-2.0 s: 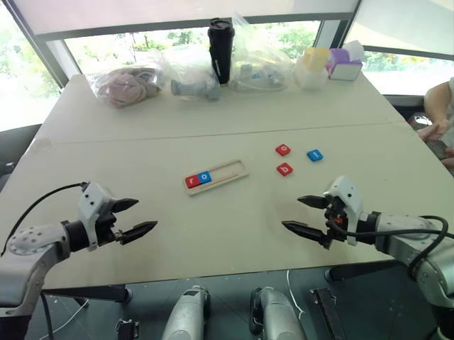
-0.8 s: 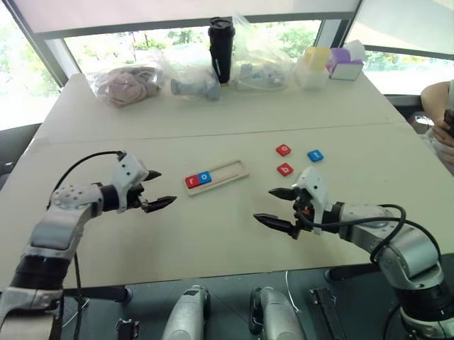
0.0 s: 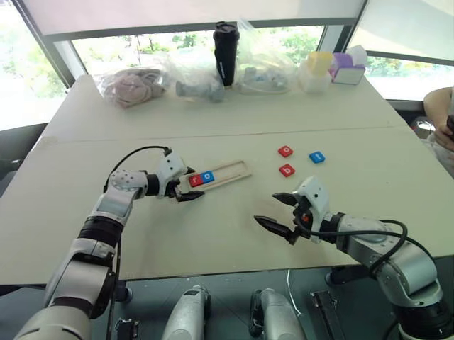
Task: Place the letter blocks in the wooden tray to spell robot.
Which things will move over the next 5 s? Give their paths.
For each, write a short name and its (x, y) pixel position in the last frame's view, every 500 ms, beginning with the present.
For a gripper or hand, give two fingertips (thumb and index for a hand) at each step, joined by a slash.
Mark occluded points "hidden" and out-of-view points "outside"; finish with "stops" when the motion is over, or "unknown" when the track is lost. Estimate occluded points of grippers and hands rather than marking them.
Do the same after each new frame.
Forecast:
wooden tray: (219, 176) (217, 200) (216, 205) (211, 205) (210, 205) (208, 205) (207, 205) stops
red letter r block: (195, 181) (192, 198) (191, 203) (185, 204) (183, 204) (182, 204) (181, 204) (180, 204) stops
blue letter o block: (207, 177) (205, 198) (204, 203) (198, 203) (197, 203) (196, 203) (195, 203) (193, 203) stops
red letter b block: (287, 170) (287, 171) (288, 171) (281, 169) (285, 169) (288, 183) (281, 202) (279, 204) (277, 204) (272, 199) (253, 190)
red letter o block: (285, 151) (286, 152) (287, 152) (280, 150) (279, 149) (277, 149) (276, 149) (274, 148) stops
blue letter t block: (317, 157) (318, 158) (319, 158) (312, 156) hidden (308, 154) (307, 153) (305, 153) stops
black smartphone: (452, 127) (453, 127) (453, 127) (448, 126) (446, 124) (445, 123) (444, 122) (440, 121) (436, 120) stops
left gripper: (196, 171)/(205, 193) (195, 188)/(198, 212) (196, 192)/(196, 222) (176, 189)/(180, 219) (168, 188)/(176, 218) (170, 186)/(180, 216) (173, 186)/(183, 215) (172, 186)/(181, 217) (169, 191)/(177, 222) (167, 196)/(176, 227) (162, 196)/(173, 226)
right gripper: (272, 195)/(254, 216) (289, 192)/(270, 213) (292, 191)/(273, 211) (295, 171)/(275, 182) (290, 165)/(275, 173) (292, 178)/(281, 185) (286, 196)/(270, 204) (290, 198)/(275, 217) (292, 197)/(289, 228) (278, 187)/(275, 211) (256, 183)/(255, 198)
hand on the left: (448, 127)/(453, 140) (449, 128)/(453, 140) (450, 129)/(453, 141) (443, 125)/(450, 140) (441, 124)/(449, 139) (440, 124)/(447, 139) (438, 123)/(445, 138) (435, 122)/(442, 137) (431, 121)/(438, 137) stops
hand on the right: (443, 141)/(450, 153) outside outside (446, 146)/(443, 154) (445, 145)/(441, 153) (446, 144)/(441, 152) (447, 141)/(441, 151) (444, 137)/(435, 149) (441, 134)/(432, 147) stops

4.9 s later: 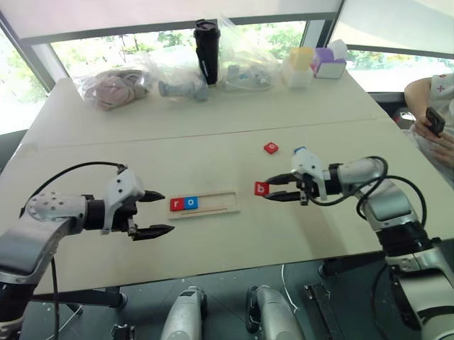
red letter b block: (262, 188) (218, 196) (208, 198) (204, 199) (206, 201) (205, 201) stops
red letter o block: (271, 148) (272, 148) (271, 148) (270, 148) (271, 148) (269, 148) (267, 148) (263, 147) (267, 150) (274, 190) (274, 201)
left gripper: (165, 197)/(175, 227) (151, 193)/(163, 221) (151, 193)/(163, 221) (153, 193)/(166, 222) (153, 193)/(167, 221) (155, 191)/(168, 219) (158, 189)/(171, 218) (160, 188)/(173, 217) (160, 191)/(174, 219) (164, 190)/(177, 218) (165, 190)/(177, 218)
right gripper: (265, 181)/(263, 197) (221, 188)/(220, 203) (210, 189)/(210, 204) (205, 190)/(206, 206) (209, 169)/(207, 197) (229, 157)/(225, 181) (252, 148)/(246, 165) (269, 142)/(260, 152) (273, 146)/(262, 154) (280, 185)/(262, 193) (298, 182)/(284, 209)
hand on the left: (430, 122)/(437, 137) (432, 122)/(439, 139) (430, 123)/(437, 138) (429, 123)/(436, 138) (435, 115)/(430, 134) (434, 112)/(430, 133) (432, 109)/(432, 133) stops
hand on the right: (441, 135)/(429, 145) (442, 135)/(431, 145) (440, 135)/(429, 143) (439, 135)/(428, 143) (433, 135)/(422, 141) (432, 136)/(419, 141) (432, 137)/(417, 143) stops

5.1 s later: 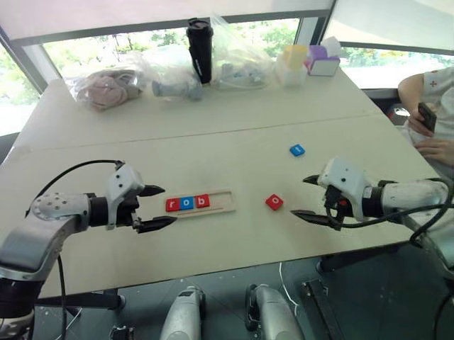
red letter o block: (274, 202) (277, 202) (274, 202) (252, 198) (221, 194) (218, 196) (215, 198) (212, 198) stops
blue letter t block: (297, 150) (300, 150) (298, 150) (297, 150) (296, 149) (296, 149) (296, 149) (291, 149) (288, 148) (286, 147) (278, 162)
black smartphone: (427, 117) (431, 118) (429, 117) (427, 117) (426, 117) (425, 117) (425, 118) (418, 116) (413, 115) stops
left gripper: (165, 191)/(177, 218) (160, 195)/(173, 222) (162, 191)/(174, 219) (161, 194)/(172, 223) (158, 197)/(168, 227) (158, 197)/(168, 227) (158, 197)/(170, 227) (166, 191)/(178, 222) (171, 189)/(181, 219) (169, 192)/(180, 221) (169, 193)/(181, 222)
right gripper: (302, 180)/(290, 211) (278, 188)/(262, 208) (281, 196)/(264, 210) (258, 192)/(250, 205) (223, 185)/(222, 203) (218, 182)/(220, 207) (216, 179)/(219, 208) (269, 160)/(260, 176) (298, 149)/(283, 157) (292, 145)/(282, 153) (282, 157)/(271, 167)
hand on the left: (431, 108)/(431, 135) (435, 109)/(436, 136) (433, 108)/(434, 135) (431, 107)/(432, 135) (430, 107)/(430, 135) (430, 107)/(430, 135) (430, 108)/(429, 135) (423, 105)/(423, 132) (419, 104)/(418, 131) stops
hand on the right: (431, 139)/(415, 145) (436, 140)/(419, 147) (433, 140)/(417, 146) (431, 139)/(415, 145) (430, 139)/(414, 144) (430, 139)/(414, 144) (430, 139)/(414, 144) (424, 137)/(407, 143) (420, 135)/(404, 142) stops

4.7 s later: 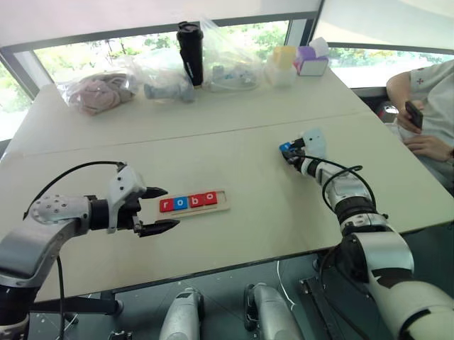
blue letter t block: (286, 147) (273, 172) (261, 198) (263, 197) (262, 197) (253, 197) (236, 198) (222, 198) (220, 197) (217, 196) (215, 195)
right gripper: (291, 144)/(282, 152) (276, 166)/(263, 177) (261, 189)/(244, 202) (269, 185)/(259, 210) (263, 184)/(262, 209) (252, 188)/(252, 206) (237, 190)/(238, 206) (224, 190)/(224, 205) (221, 186)/(221, 205) (217, 181)/(219, 205) (215, 167)/(214, 194)
hand on the right: (421, 135)/(404, 142) (420, 135)/(404, 142) (419, 135)/(404, 142) (422, 137)/(406, 143) (421, 137)/(405, 143) (423, 135)/(409, 140) (425, 130)/(415, 134) (426, 125)/(419, 129) (425, 126)/(418, 130) (425, 127)/(417, 132) (424, 127)/(416, 134)

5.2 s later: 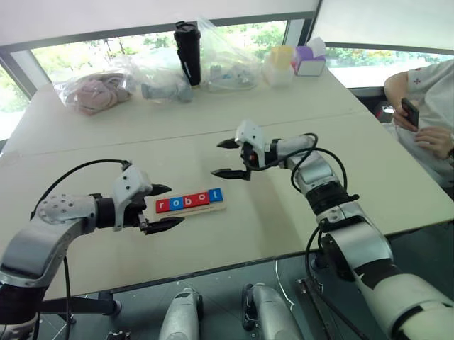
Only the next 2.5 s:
left gripper: (172, 189)/(184, 219) (172, 186)/(186, 215) (172, 186)/(186, 215) (166, 188)/(180, 215) (159, 189)/(174, 216) (154, 191)/(169, 217)
right gripper: (216, 145)/(211, 173) (213, 155)/(208, 183) (213, 160)/(209, 188) (229, 156)/(221, 183) (245, 151)/(234, 177) (258, 147)/(244, 172)

